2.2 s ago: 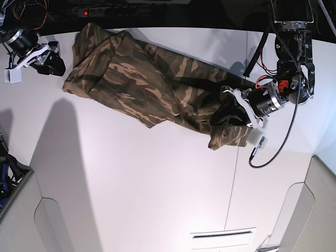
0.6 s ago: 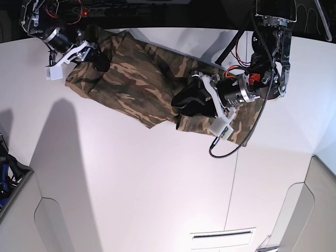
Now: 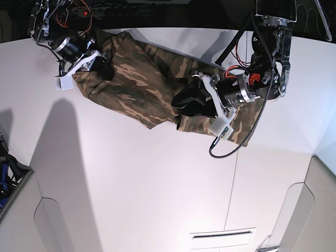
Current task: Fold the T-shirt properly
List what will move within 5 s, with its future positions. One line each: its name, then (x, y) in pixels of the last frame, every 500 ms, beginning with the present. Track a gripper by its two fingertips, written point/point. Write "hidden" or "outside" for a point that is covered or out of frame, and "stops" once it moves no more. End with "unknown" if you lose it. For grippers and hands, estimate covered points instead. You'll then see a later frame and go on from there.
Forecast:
camouflage T-shirt: (159, 87) (135, 93) (112, 100) (88, 107) (109, 111) (136, 116) (147, 118) (149, 117) stops
robot's left gripper: (182, 113)/(172, 103) (199, 118)/(189, 108) (209, 110)/(199, 101) (187, 88)/(177, 80) (169, 84)/(158, 75) (167, 85)/(157, 76) (168, 85)/(157, 77) (205, 97)/(195, 92) (202, 106)/(197, 101) (153, 101)/(148, 96) (164, 115)/(159, 111)
robot's right gripper: (111, 79)/(109, 79) (82, 77)/(81, 77) (28, 90)/(27, 90) (25, 125)/(24, 125) (56, 141)/(55, 141) (138, 134)/(136, 135) (180, 112)/(165, 123) (184, 121)/(169, 133) (112, 168)/(112, 168) (105, 147)/(105, 147) (109, 138)/(108, 138)

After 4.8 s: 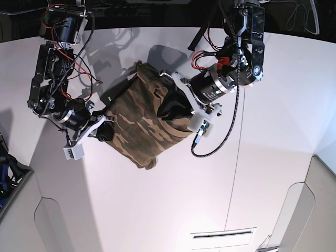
camouflage T-shirt: (150, 117) (151, 113) (150, 113) (150, 113) (152, 113) (155, 113) (158, 112) (159, 112) (161, 112) (162, 112) (164, 112)
robot's left gripper: (160, 117)/(154, 113) (172, 105)/(166, 102) (175, 101)/(170, 98) (180, 109)/(174, 105) (180, 107)/(174, 104) (181, 108)/(177, 106) (184, 128)/(181, 127) (189, 122)/(186, 120) (184, 90)/(182, 88) (190, 97)/(188, 95) (199, 132)/(197, 131)
robot's right gripper: (109, 138)/(108, 138) (109, 138)/(108, 138) (113, 125)/(113, 125) (117, 111)/(117, 111) (103, 148)/(102, 148) (116, 131)/(116, 131) (119, 103)/(119, 103) (110, 145)/(109, 145) (136, 158)/(136, 158) (143, 145)/(143, 145) (137, 123)/(137, 123)

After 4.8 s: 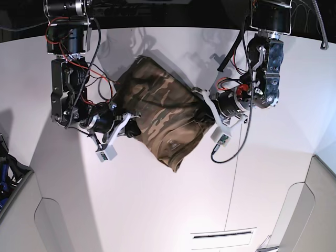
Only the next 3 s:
camouflage T-shirt: (163, 112) (166, 112) (169, 113) (172, 114) (176, 114) (179, 114) (179, 114)
robot's left gripper: (196, 118)/(194, 117) (199, 145)/(197, 144) (196, 119)/(194, 118) (196, 121)/(194, 119) (205, 131)/(202, 130) (227, 102)/(224, 100) (242, 16)/(240, 15)
robot's right gripper: (138, 133)/(137, 133) (138, 111)/(138, 111) (124, 115)/(123, 115) (145, 105)/(144, 105) (153, 99)/(153, 99) (117, 87)/(117, 87) (97, 23)/(96, 23)

